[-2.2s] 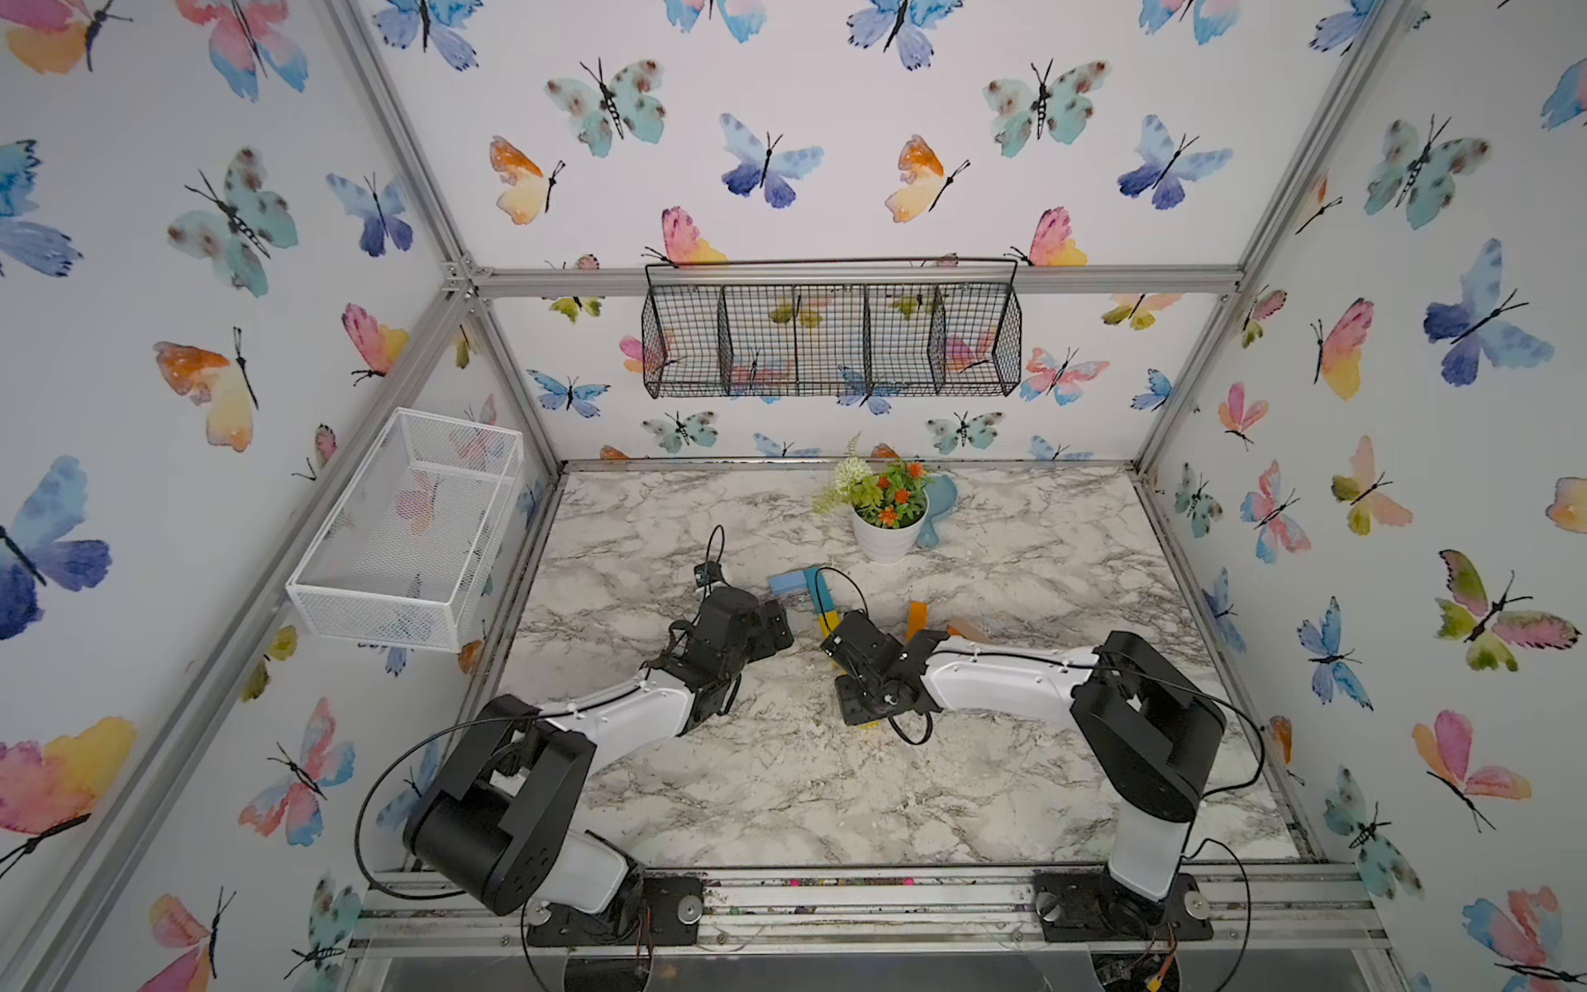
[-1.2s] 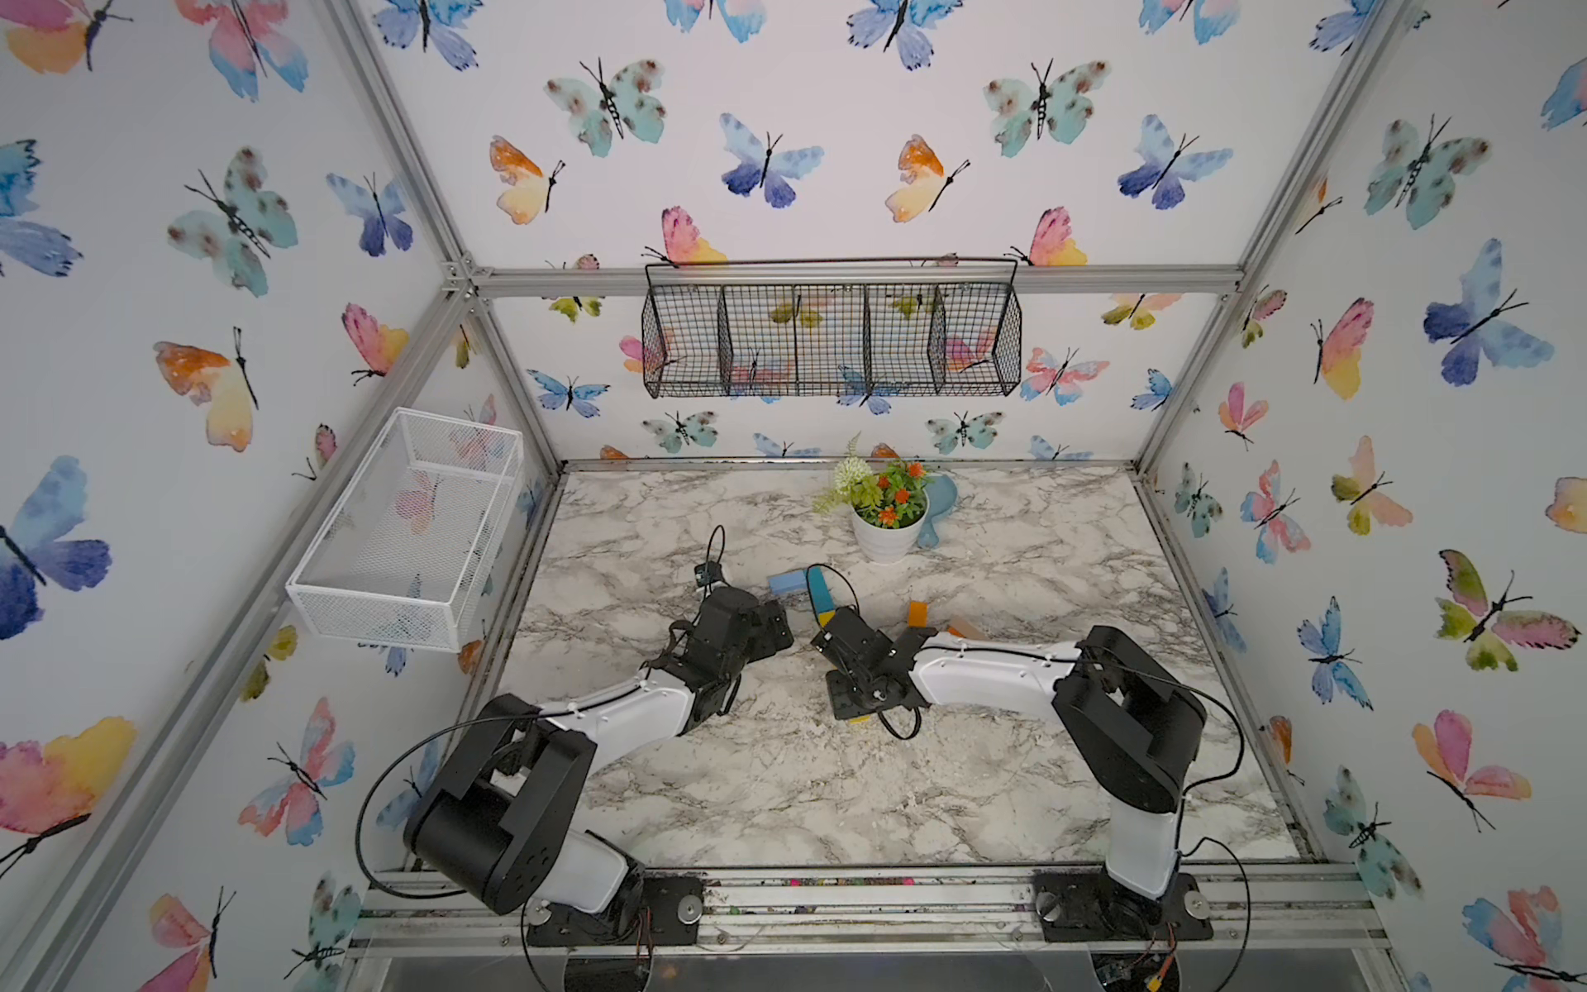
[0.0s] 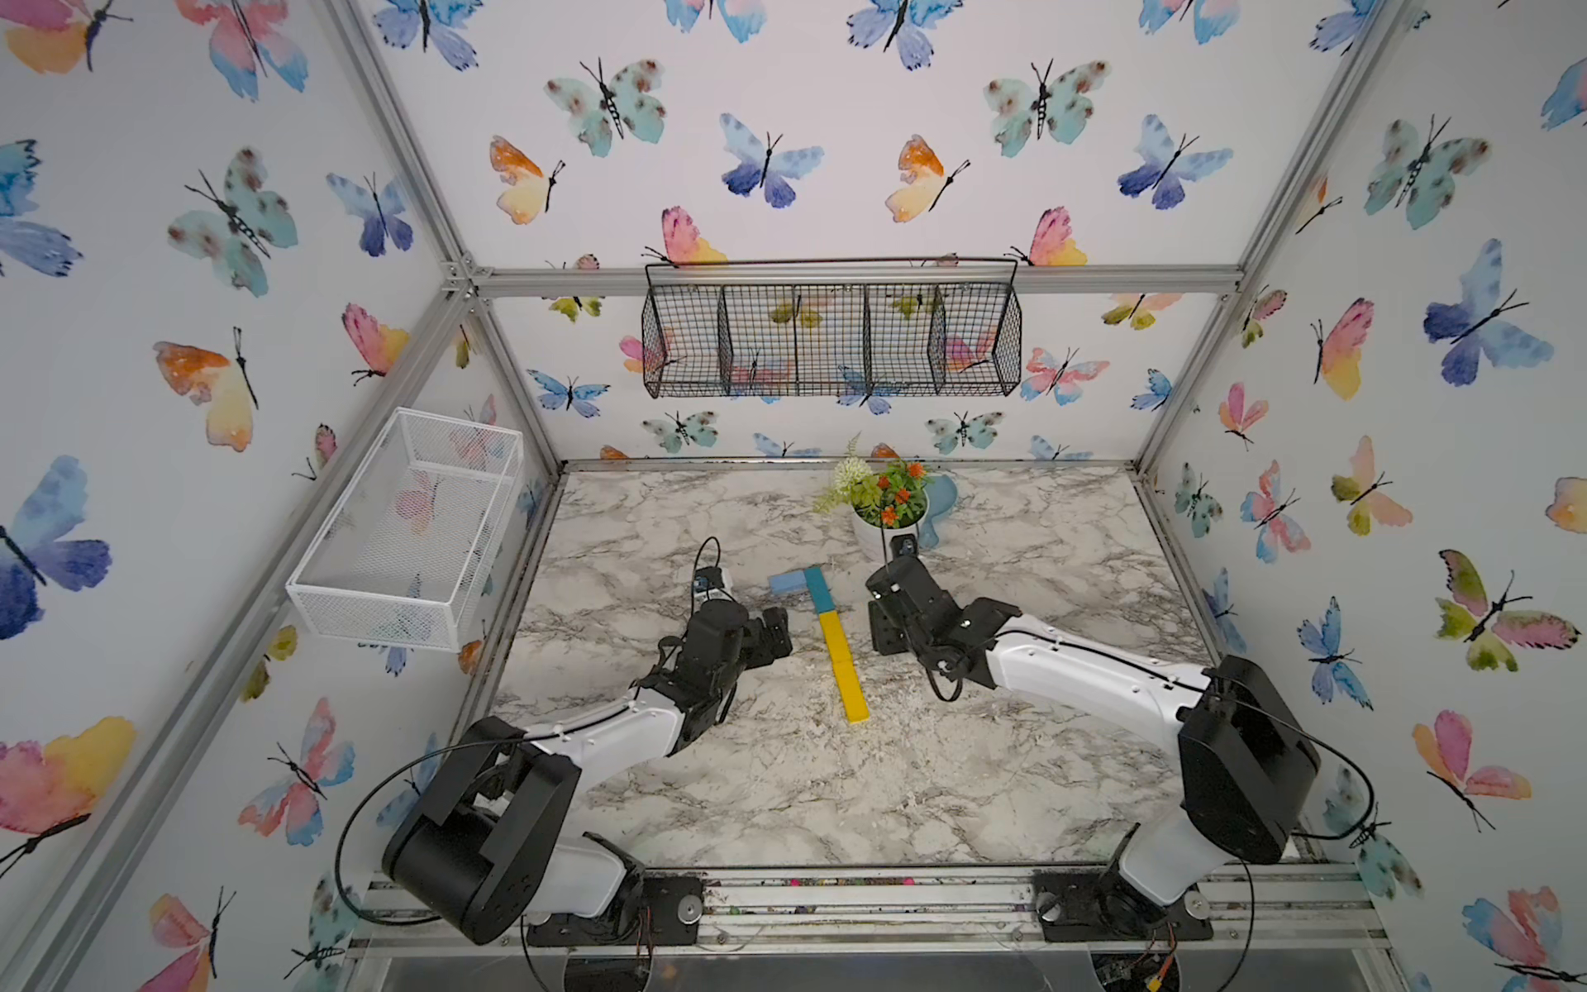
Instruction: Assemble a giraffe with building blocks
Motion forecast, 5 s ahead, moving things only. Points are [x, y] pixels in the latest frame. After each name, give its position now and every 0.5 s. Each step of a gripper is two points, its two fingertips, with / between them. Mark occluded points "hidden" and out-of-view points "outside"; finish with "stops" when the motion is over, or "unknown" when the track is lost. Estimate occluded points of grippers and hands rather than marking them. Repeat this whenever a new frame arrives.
orange block: hidden [915, 625] [915, 625] hidden hidden hidden [912, 671] [907, 688] stops
left gripper: [784, 610]/[791, 652] [852, 619]/[844, 663] [930, 618]/[915, 657] [945, 615]/[927, 650] [940, 630]/[920, 657] [924, 654]/[893, 679] [919, 677]/[884, 702] [915, 698]/[877, 723] stops
right gripper: [875, 650]/[870, 605] [950, 653]/[952, 612] [979, 657]/[989, 618] stops

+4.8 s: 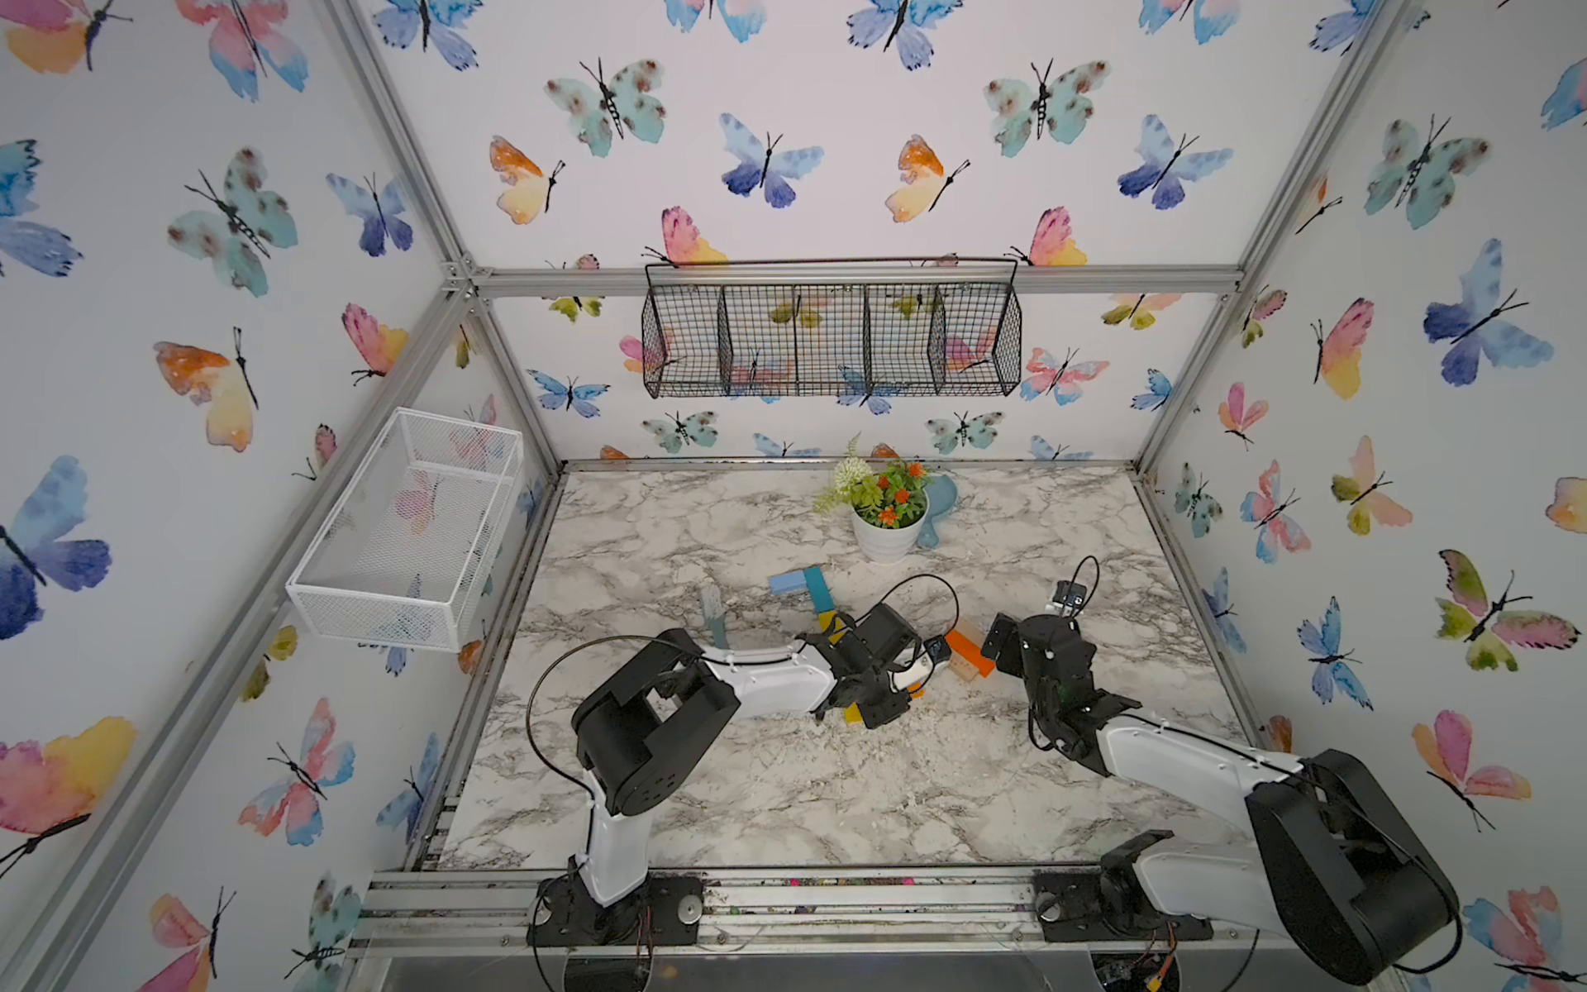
red-orange block: [967, 650] [967, 650] [967, 650] [969, 650] [969, 650] [969, 650] [969, 650] [969, 652] [973, 656] [993, 672] [1002, 678]
tan wooden block: [955, 660] [955, 660] [955, 660] [955, 660] [955, 660] [955, 660] hidden [989, 689] [990, 690] [993, 693] hidden
left gripper: [910, 707]/[870, 727] [916, 684]/[878, 712] [920, 637]/[890, 677] [940, 634]/[915, 674] [961, 644]/[937, 680] [977, 670]/[951, 697] [991, 686]/[962, 709] [986, 644]/[962, 670] [985, 650]/[960, 675] [1001, 689]/[971, 712] [1014, 718]/[979, 739]
right gripper: [982, 655]/[997, 615] [980, 654]/[995, 613] [975, 650]/[987, 608] [1010, 648]/[1027, 612] [1026, 646]/[1045, 614] stops

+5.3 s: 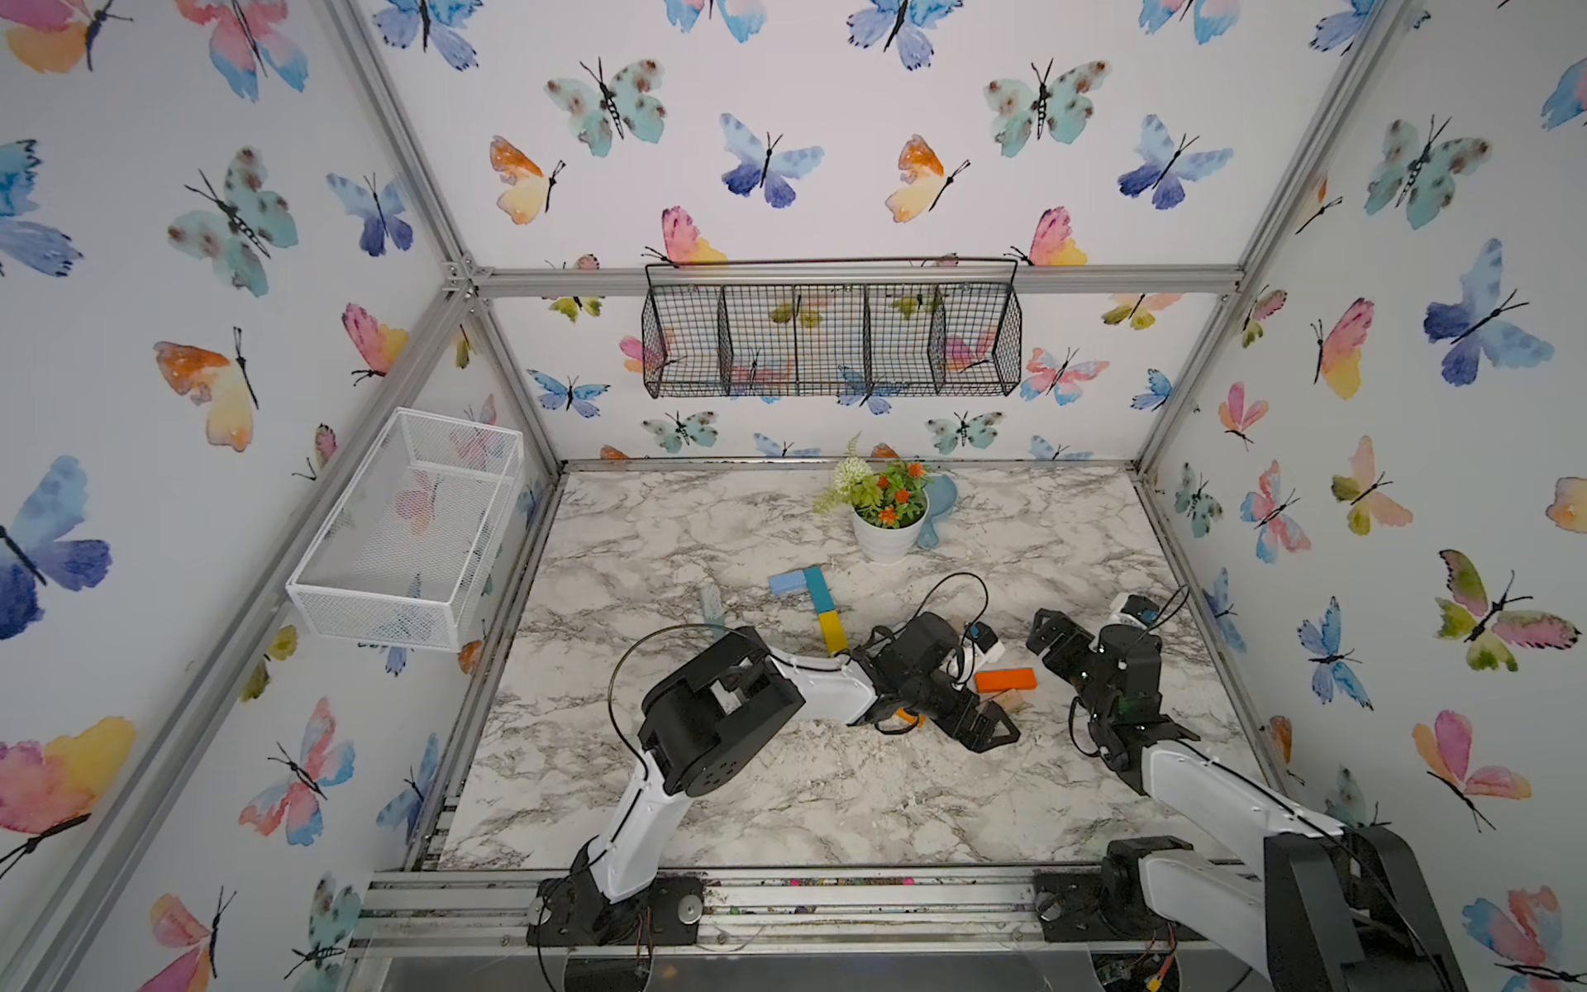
red-orange block: [1004, 680] [1004, 680] [1004, 680] [1004, 679] [1004, 675] [992, 684] [978, 691] [968, 694] stops
left gripper: [1019, 732]/[982, 751] [1004, 694]/[968, 714] [988, 680]/[951, 697] [993, 688]/[955, 706] [997, 684]/[957, 702] [983, 694]/[943, 714] [967, 703]/[926, 721] [960, 709]/[919, 729] [914, 652]/[888, 685] [800, 606]/[802, 651] [778, 618]/[784, 661]
right gripper: [1027, 645]/[1041, 610] [1027, 645]/[1041, 610] [1027, 645]/[1042, 610] [1028, 645]/[1045, 610] [1032, 645]/[1049, 610] [1030, 645]/[1045, 610] [1029, 645]/[1042, 610] [1029, 645]/[1041, 610] [1024, 648]/[1034, 612] [992, 665]/[980, 625] [932, 728]/[900, 696]

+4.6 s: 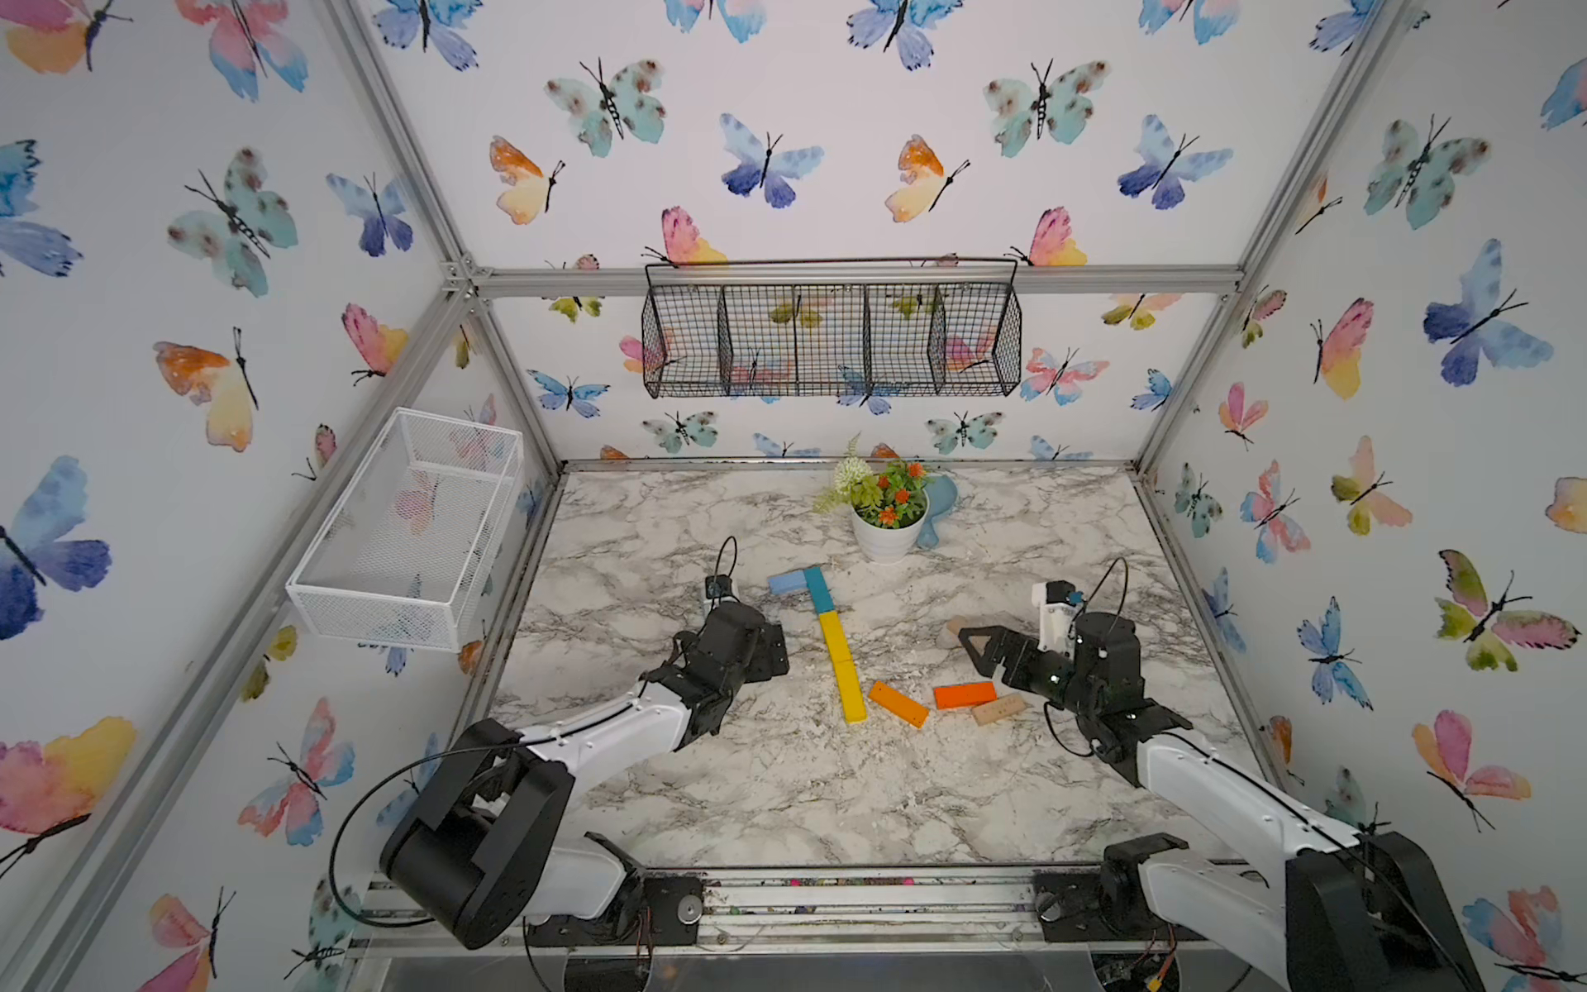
right gripper: [979, 672]/[960, 630] [920, 742]/[885, 713] [896, 754]/[860, 729] [889, 744]/[858, 717] [892, 729]/[866, 701] [898, 713]/[876, 684] [896, 704]/[877, 676] [893, 703]/[872, 676] [893, 704]/[870, 677] [893, 704]/[870, 677] [917, 677]/[905, 637]

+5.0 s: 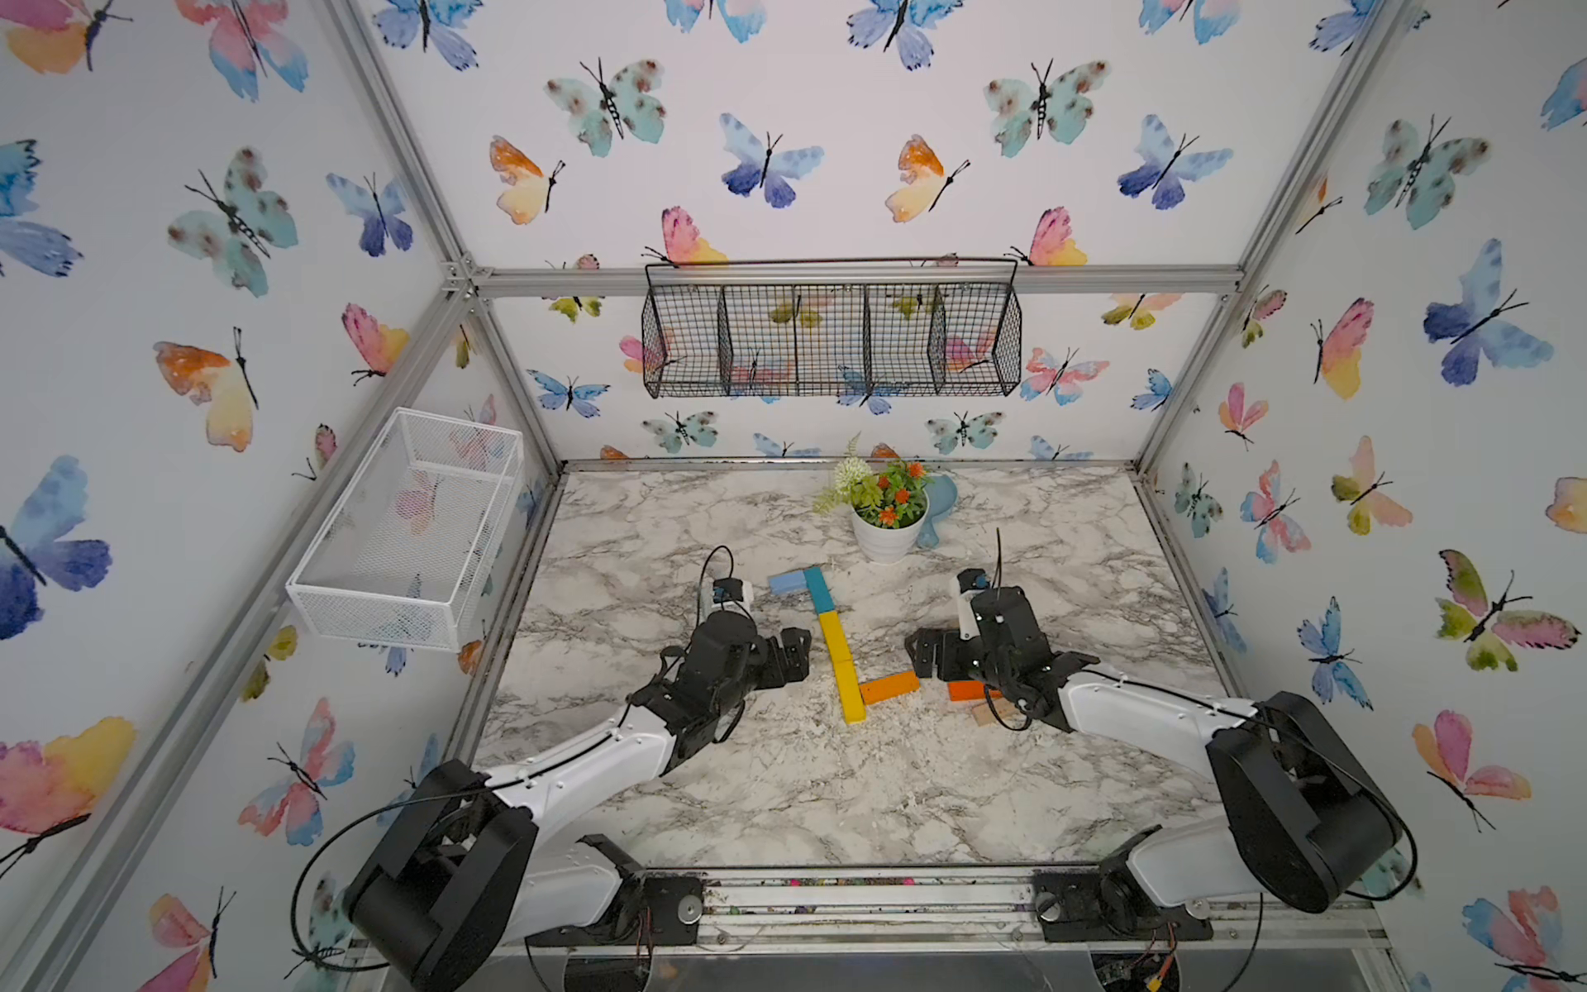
left gripper: [808, 632]/[806, 677] [838, 659]/[830, 700] [868, 686]/[853, 723] [886, 697]/[867, 732] [883, 688]/[864, 723] [883, 680]/[865, 714] [885, 680]/[868, 714] [841, 631]/[836, 670] [778, 618]/[788, 656] [756, 610]/[771, 650] [751, 610]/[766, 650]
right gripper: [917, 677]/[905, 637] [932, 677]/[924, 634] [946, 677]/[942, 631] [952, 677]/[950, 630] [948, 684]/[941, 639] [947, 692]/[937, 645] [947, 692]/[940, 645] [947, 688]/[938, 647] [944, 694]/[924, 659] [938, 717]/[909, 692] [942, 716]/[925, 686]

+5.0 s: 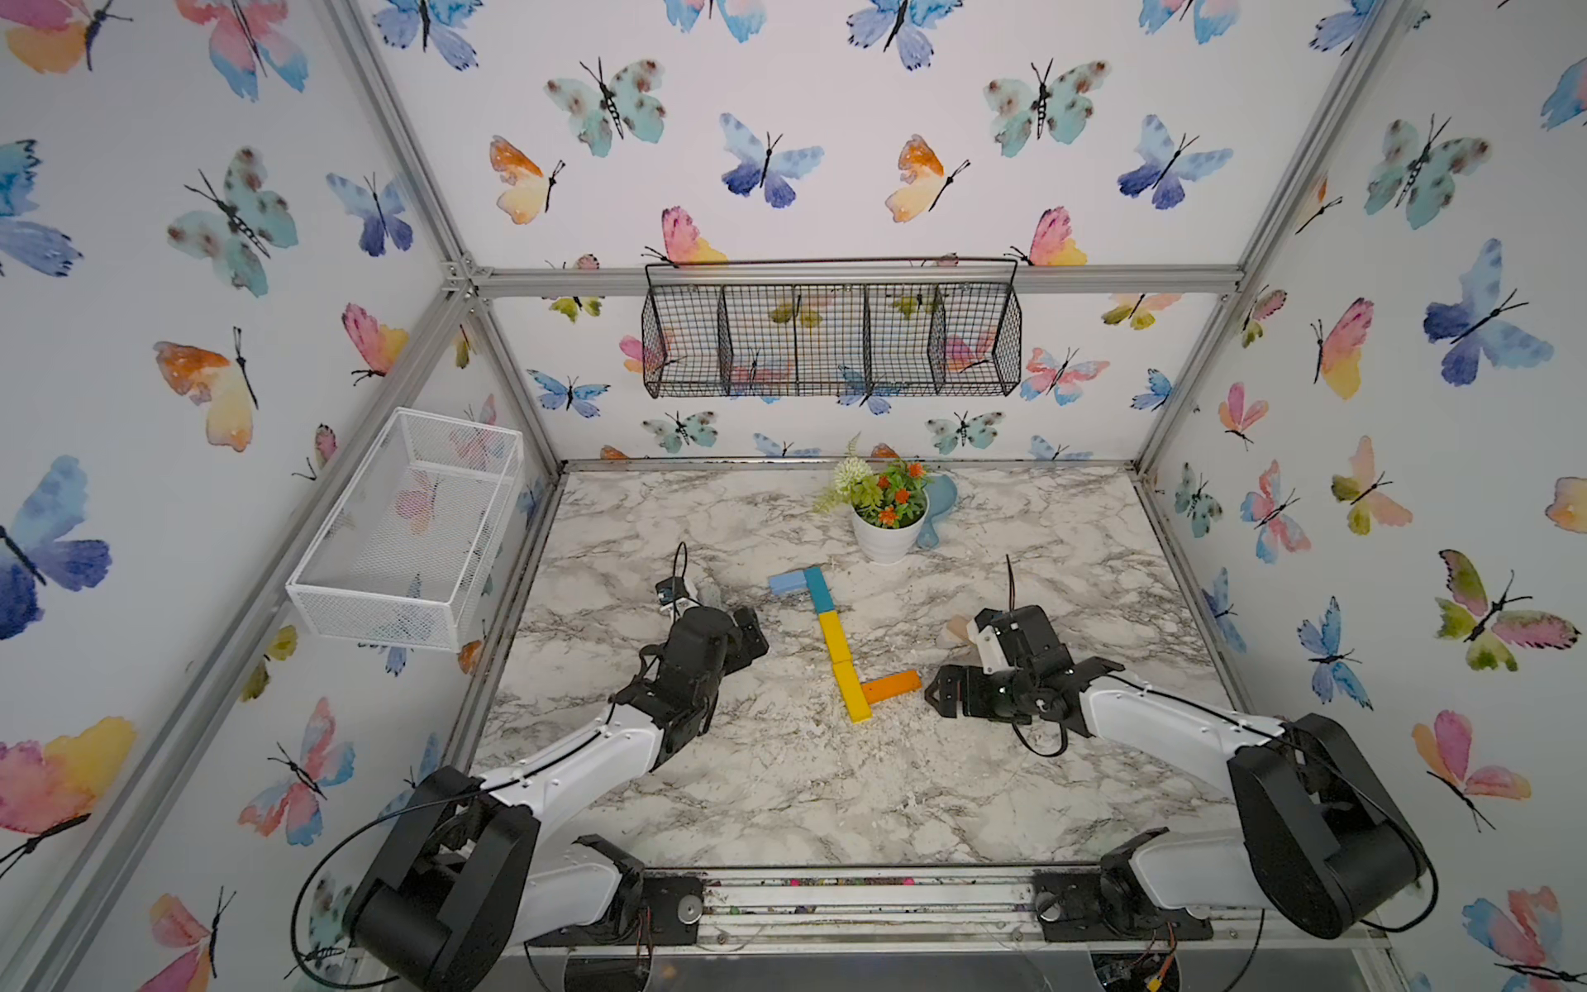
right gripper: [942, 717]/[925, 687] [942, 699]/[928, 669] [948, 673]/[940, 641] [947, 670]/[938, 640] [944, 670]/[933, 643] [946, 674]/[932, 648] [947, 688]/[928, 663] [940, 709]/[910, 689] [938, 707]/[910, 686] stops

